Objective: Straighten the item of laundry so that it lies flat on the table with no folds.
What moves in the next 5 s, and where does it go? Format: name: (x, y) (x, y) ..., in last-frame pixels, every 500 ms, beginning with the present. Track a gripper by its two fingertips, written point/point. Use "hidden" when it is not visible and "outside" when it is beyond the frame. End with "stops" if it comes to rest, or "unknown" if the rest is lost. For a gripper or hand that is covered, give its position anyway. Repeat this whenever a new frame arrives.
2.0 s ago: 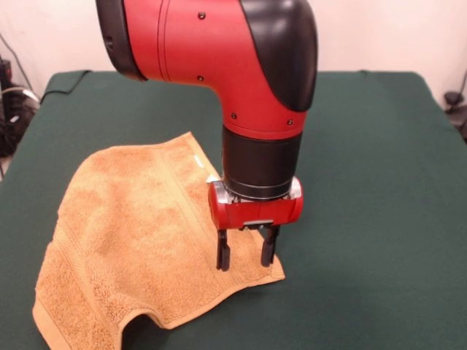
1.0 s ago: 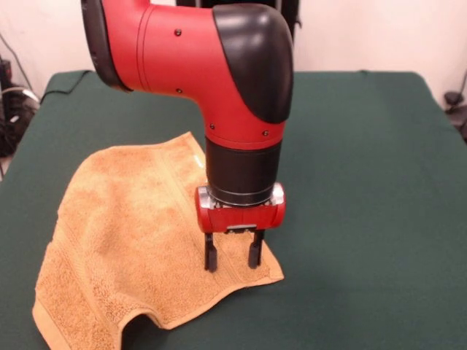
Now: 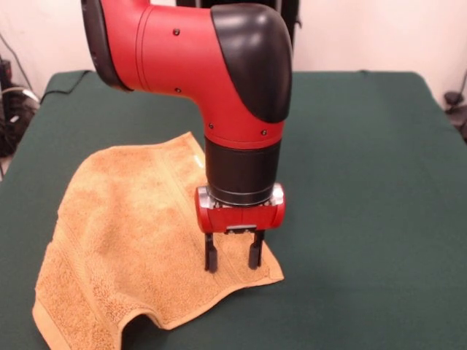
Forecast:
orange towel: (144, 241) (145, 241) (146, 242) (146, 242) (146, 242) (146, 243) (148, 244) (154, 247) (161, 251) stops
robot gripper: (211, 271)/(254, 268) (224, 268)/(245, 268) (227, 268)/(244, 268) (228, 268)/(244, 268) (229, 268)/(244, 268) (230, 267)/(246, 267) (234, 267)/(249, 267) (245, 267)/(260, 266) (259, 267)/(275, 266) stops

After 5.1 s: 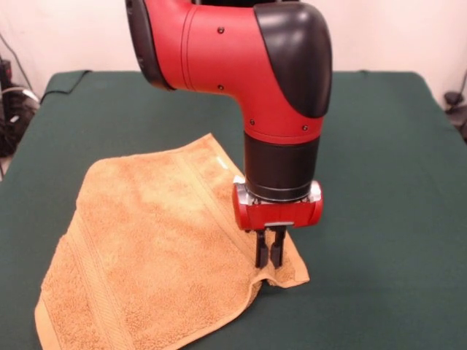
orange towel: (163, 252) (163, 252) (164, 252) (173, 252) (185, 252) (192, 252) (198, 252) (203, 252) stops
robot gripper: (261, 267)/(277, 266) (261, 267)/(277, 266) (262, 266)/(278, 266) (273, 266)/(289, 265) (288, 265)/(303, 264) (296, 264)/(312, 262) (303, 262)/(319, 261) (308, 262)/(323, 260) stops

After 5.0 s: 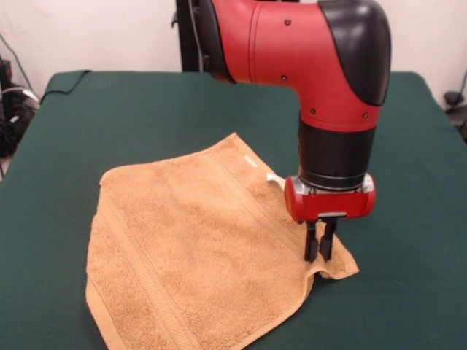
orange towel: (205, 252) (228, 249) (243, 247) (248, 246) (266, 244) (267, 244) (280, 243) (290, 242) (292, 241) stops
robot gripper: (310, 261)/(325, 260) (332, 252)/(347, 250) (348, 249)/(363, 246) (353, 244)/(369, 241) (370, 241)/(385, 237) (372, 240)/(386, 236) (385, 237)/(399, 232) (394, 232)/(408, 227) (396, 230)/(410, 224) stops

